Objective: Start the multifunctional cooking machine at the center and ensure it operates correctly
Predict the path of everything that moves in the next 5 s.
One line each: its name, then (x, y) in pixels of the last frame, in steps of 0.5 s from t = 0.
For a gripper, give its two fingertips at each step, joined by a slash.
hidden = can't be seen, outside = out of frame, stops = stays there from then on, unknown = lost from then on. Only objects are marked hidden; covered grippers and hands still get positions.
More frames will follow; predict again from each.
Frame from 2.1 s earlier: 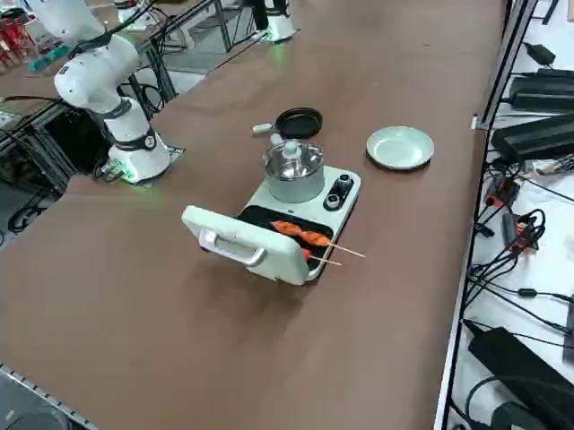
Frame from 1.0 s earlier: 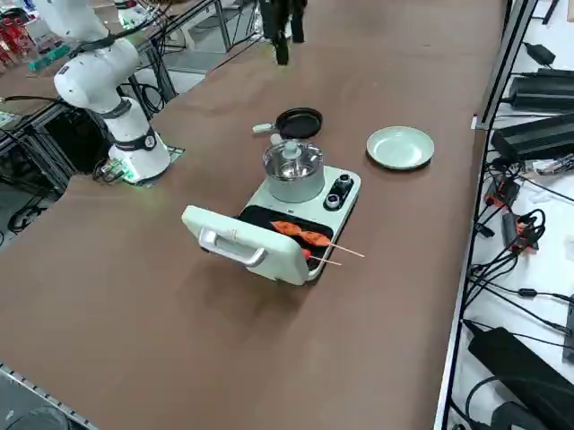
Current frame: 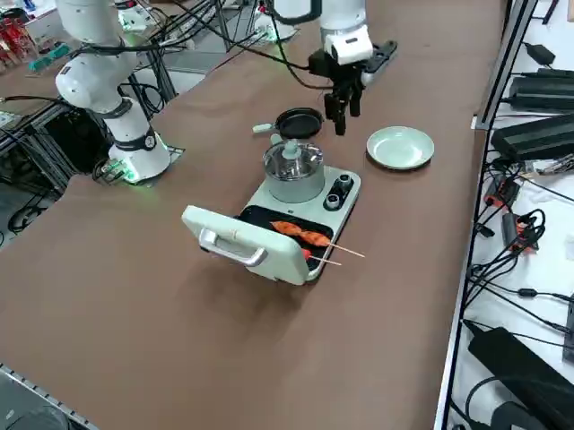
gripper: (341, 135)/(355, 118) (345, 162)/(360, 147) (342, 176)/(355, 163) (339, 183)/(352, 170) (338, 187)/(351, 174) (339, 188)/(351, 177) (342, 186)/(350, 178) (342, 186)/(350, 178) (344, 187)/(349, 177) stops

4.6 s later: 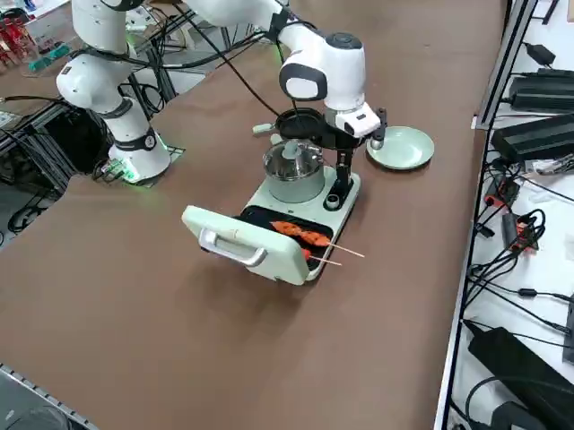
gripper: (345, 187)/(347, 177) (346, 187)/(345, 177) (347, 186)/(344, 177) (347, 186)/(343, 177) (348, 186)/(342, 177) (348, 186)/(342, 177) (351, 193)/(339, 174) (367, 173)/(354, 154) (346, 141)/(344, 118) (326, 114)/(340, 91) (307, 85)/(326, 65)

